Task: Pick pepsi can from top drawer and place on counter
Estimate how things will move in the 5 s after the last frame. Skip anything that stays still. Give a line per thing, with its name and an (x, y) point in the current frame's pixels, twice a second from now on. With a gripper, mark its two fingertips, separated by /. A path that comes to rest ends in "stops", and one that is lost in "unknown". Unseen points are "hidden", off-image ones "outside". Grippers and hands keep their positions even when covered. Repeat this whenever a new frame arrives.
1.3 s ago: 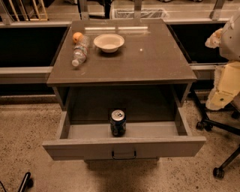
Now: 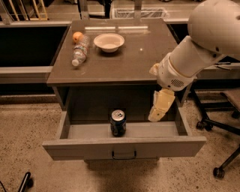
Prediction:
blue pepsi can: (118, 123) (118, 123) (118, 123) (118, 123) (117, 122) (116, 122) (122, 113) (132, 100) (143, 87) (155, 75) (166, 62)
robot gripper: (151, 120)/(150, 72) (147, 118)/(148, 73) (135, 120)/(137, 85) (121, 122)/(125, 97) (115, 124)/(118, 104) (112, 126)/(114, 109) (118, 117)/(119, 101) (129, 104)/(130, 87) (140, 91)/(141, 73) (153, 77)/(152, 60) (165, 64)/(163, 47)

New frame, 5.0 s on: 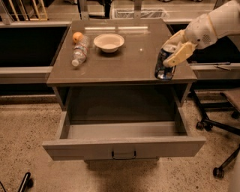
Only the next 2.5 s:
blue pepsi can: (166, 62) (161, 56) (157, 50) (153, 47) (150, 50) (148, 53)
robot gripper: (165, 64)/(163, 47) (158, 56)/(159, 41) (152, 49)/(155, 35) (147, 46)/(151, 33) (144, 49)/(148, 37) (142, 52)/(146, 40)

